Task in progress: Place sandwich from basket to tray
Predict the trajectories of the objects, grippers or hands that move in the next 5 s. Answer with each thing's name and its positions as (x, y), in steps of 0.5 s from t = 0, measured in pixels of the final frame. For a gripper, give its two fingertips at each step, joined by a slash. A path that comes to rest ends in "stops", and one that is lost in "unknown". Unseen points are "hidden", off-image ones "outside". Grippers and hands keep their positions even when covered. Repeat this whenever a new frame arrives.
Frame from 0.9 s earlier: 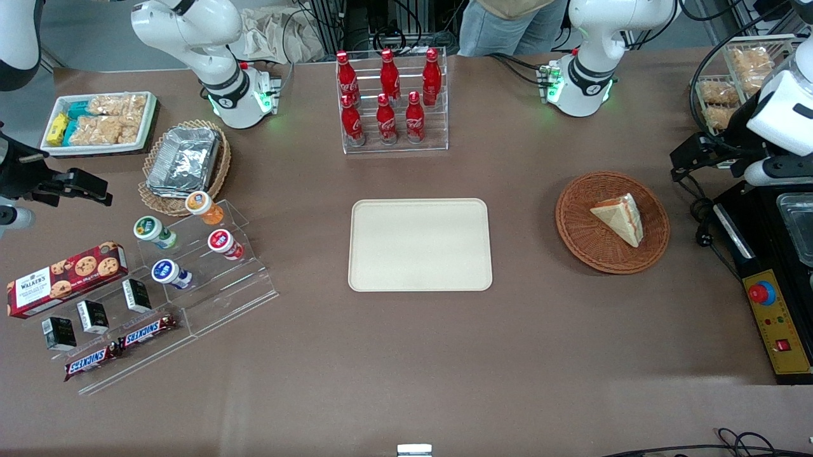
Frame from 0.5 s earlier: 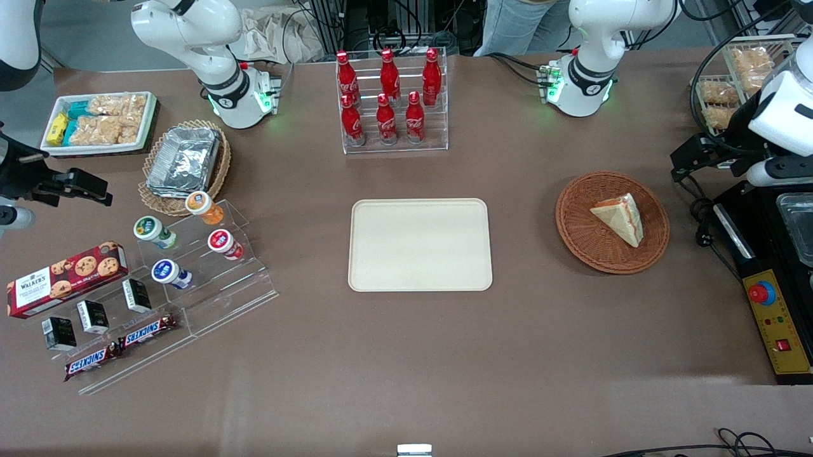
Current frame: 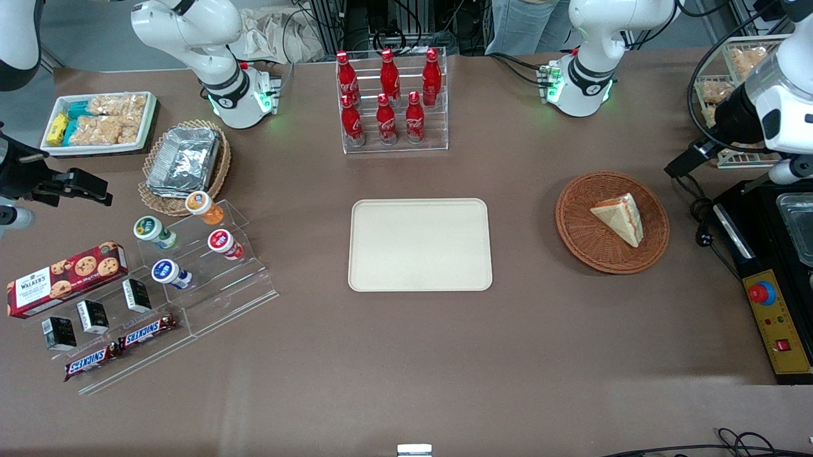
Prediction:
triangular sandwich: (620, 218) (620, 218) (620, 218) (620, 218) (620, 218) (620, 218) (620, 218) (623, 215) (631, 194) (639, 174) (554, 186)
right gripper: (666, 168)/(673, 178) (657, 168)/(666, 176) (648, 168)/(659, 174) (633, 192)/(642, 198) (616, 207)/(626, 214) (609, 217)/(619, 224) (608, 224)/(620, 229) (620, 215)/(630, 221) (625, 192)/(637, 197) (630, 169)/(644, 174) (544, 179)/(563, 182)

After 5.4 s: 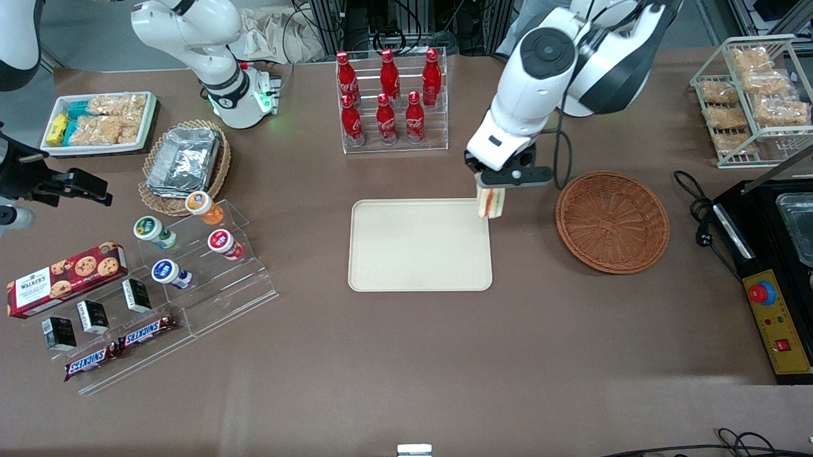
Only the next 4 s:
triangular sandwich: (490, 194) (478, 218) (474, 225) (471, 232) stops
right gripper: (480, 187)/(503, 188) (468, 219)/(489, 220) (464, 229)/(486, 230) (461, 238)/(483, 239) (462, 240)/(485, 242) (472, 229)/(493, 236) (509, 226)/(523, 237) (608, 210)/(616, 224) (685, 188)/(692, 202)

